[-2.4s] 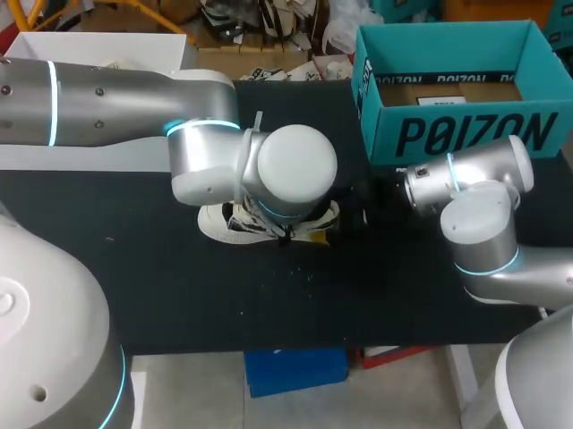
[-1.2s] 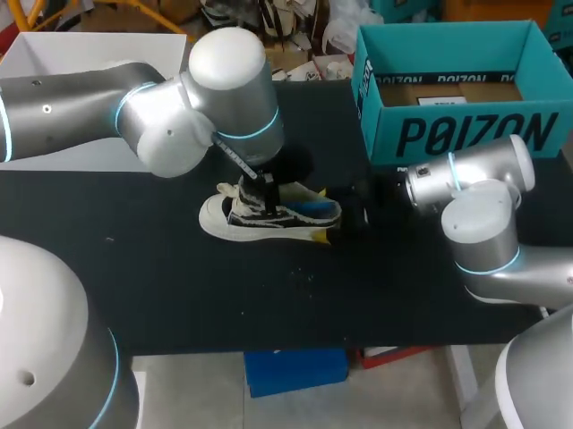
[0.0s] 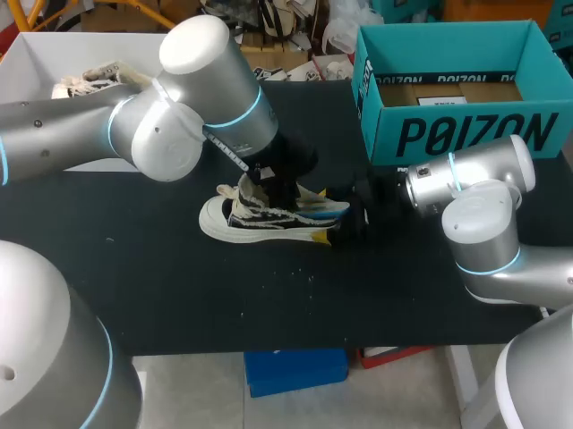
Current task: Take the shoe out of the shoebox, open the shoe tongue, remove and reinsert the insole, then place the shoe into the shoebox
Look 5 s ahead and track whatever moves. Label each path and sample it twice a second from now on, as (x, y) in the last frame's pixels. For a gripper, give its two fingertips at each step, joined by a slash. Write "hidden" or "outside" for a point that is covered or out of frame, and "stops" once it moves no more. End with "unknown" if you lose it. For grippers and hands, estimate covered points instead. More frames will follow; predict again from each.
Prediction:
blue and white insole: (286, 213) (288, 213) (288, 213) (288, 213) (288, 213) (288, 213) (294, 213) (310, 202) (328, 171) (343, 143) (345, 132)
robot's left gripper: (298, 200)/(298, 212) (315, 204)/(314, 218) (320, 213)/(317, 228) (326, 210)/(324, 225) (328, 207)/(327, 222) (325, 206)/(324, 219) (327, 215)/(327, 217) (335, 205)/(334, 208) (356, 138)/(355, 141) (352, 118)/(350, 120) (350, 93)/(348, 95)

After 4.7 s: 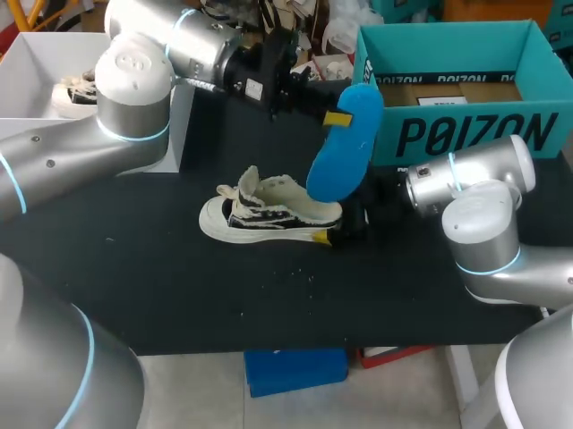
blue and white insole: (345, 144) (346, 123) (337, 110) (330, 102) (327, 97) stops
robot's left gripper: (353, 114)/(351, 116) (346, 90)/(345, 92) (330, 74)/(329, 77) (319, 60)/(318, 63) stops
robot's right gripper: (311, 237)/(311, 208) (311, 237)/(311, 208) (311, 237)/(311, 208) (311, 237)/(311, 208) (323, 231)/(319, 197) (337, 213)/(325, 181) (327, 207)/(319, 175) (314, 219)/(309, 184) (307, 221)/(303, 187) (300, 218)/(297, 184) (311, 227)/(309, 190)

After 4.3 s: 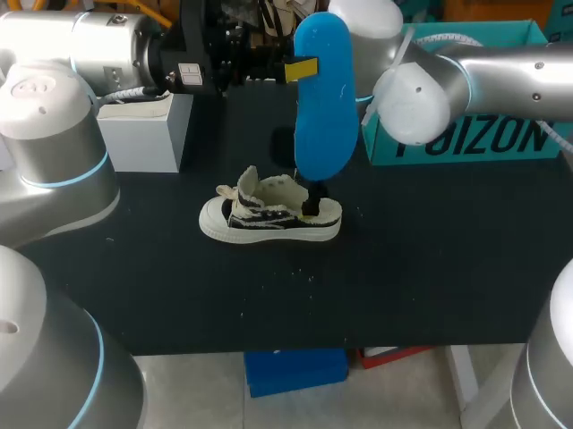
robot's right gripper: (302, 218)/(298, 185) (306, 223)/(304, 187) (317, 226)/(316, 190) (323, 229)/(323, 194) (326, 234)/(326, 199) (332, 207)/(326, 171) (321, 191)/(308, 158) (303, 194)/(293, 168) (290, 200)/(284, 179) (284, 201)/(282, 196) (283, 198)/(282, 198)

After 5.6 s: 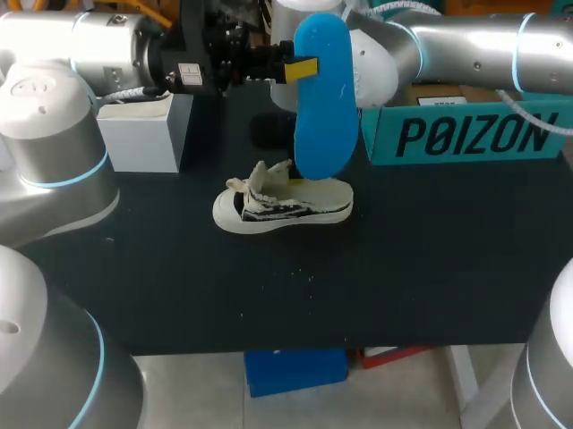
black and white sneaker: (282, 199) (291, 164) (289, 162) (283, 165) (282, 177) (284, 183) stops
robot's left gripper: (317, 62)/(317, 64) (317, 62)/(317, 64) (317, 62)/(317, 64) (317, 62)/(317, 64) (317, 62)/(317, 64) (317, 62)/(317, 65) (317, 62)/(317, 65) (317, 62)/(317, 65) (317, 62)/(317, 65) (317, 62)/(317, 65) (337, 89)/(337, 93)
robot's right gripper: (294, 183)/(294, 183) (305, 152)/(306, 152) (305, 157)/(305, 157) (300, 165)/(300, 165) (293, 185)/(293, 185) (289, 188)/(302, 190) (276, 169)/(314, 180) (283, 156)/(316, 168) (292, 148)/(317, 168) (298, 134)/(316, 157) (300, 131)/(318, 154)

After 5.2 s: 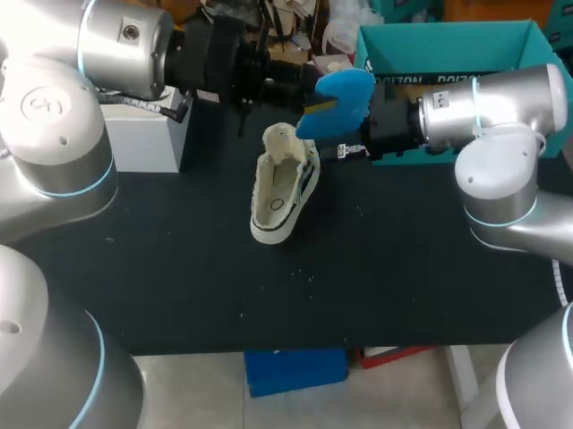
blue and white insole: (338, 105) (358, 122) (342, 157) (326, 191) (309, 220) (282, 219) (277, 215) (277, 213) (277, 204) (277, 181) (277, 158)
robot's left gripper: (338, 91)/(337, 95) (353, 121)/(352, 126) (335, 196)/(333, 201) (319, 228)/(318, 232) (311, 242)/(310, 246) (278, 248)/(278, 251) (276, 243)/(276, 245) (285, 253)/(284, 255) (272, 237)/(272, 239) (271, 207)/(270, 208) (275, 193)/(275, 194)

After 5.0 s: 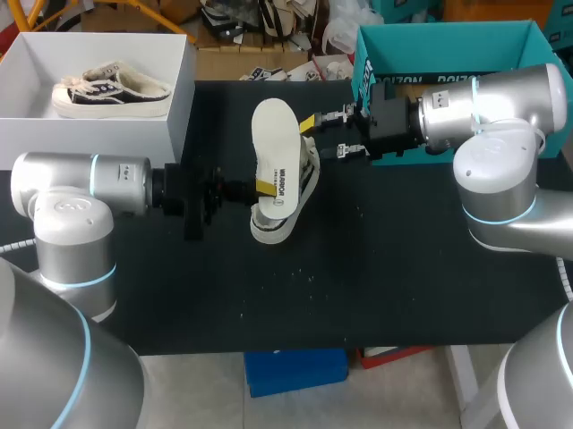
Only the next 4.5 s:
robot's left gripper: (275, 193)/(275, 194) (275, 193)/(274, 194) (275, 193)/(274, 194) (275, 193)/(274, 194) (275, 193)/(274, 194) (275, 193)/(274, 195) (265, 186)/(261, 195) (257, 171)/(230, 196) (266, 178)/(226, 200) (288, 177)/(243, 196)
robot's right gripper: (300, 130)/(318, 154) (285, 135)/(297, 161) (267, 150)/(273, 169) (269, 156)/(273, 169) (277, 149)/(280, 161) (280, 156)/(281, 158) stops

